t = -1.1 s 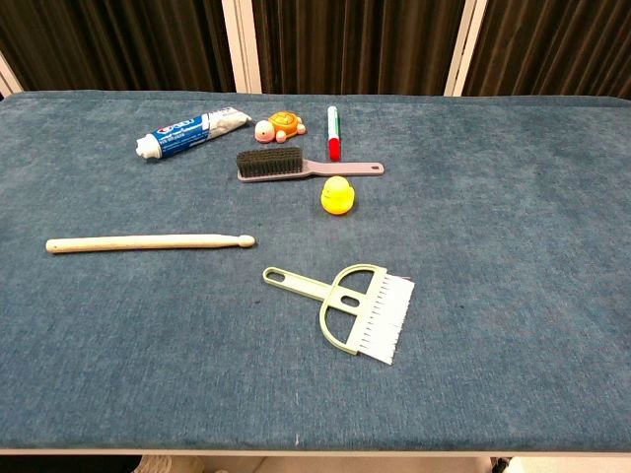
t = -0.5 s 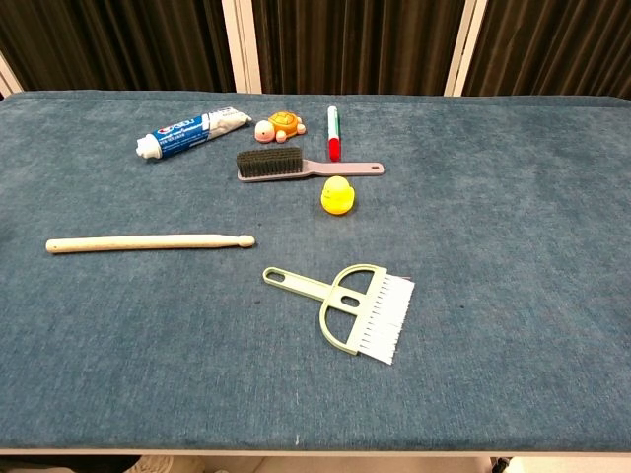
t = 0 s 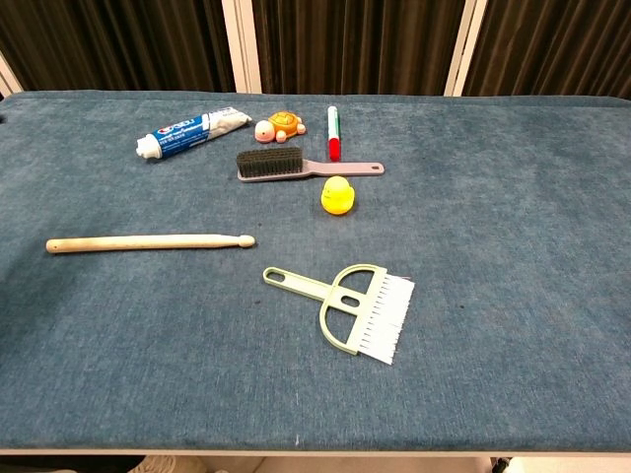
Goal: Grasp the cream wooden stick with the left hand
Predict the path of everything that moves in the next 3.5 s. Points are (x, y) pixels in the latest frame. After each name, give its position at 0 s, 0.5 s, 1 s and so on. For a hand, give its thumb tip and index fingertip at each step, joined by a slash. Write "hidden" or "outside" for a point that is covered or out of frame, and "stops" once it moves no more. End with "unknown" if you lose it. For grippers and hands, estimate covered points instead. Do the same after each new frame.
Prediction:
left robot hand: outside (73, 234)/(107, 150) (118, 247)/(133, 198) (133, 250)/(139, 219) (149, 254)/(150, 229) (162, 251)/(157, 235) (164, 251)/(156, 238) (164, 245)/(155, 233)

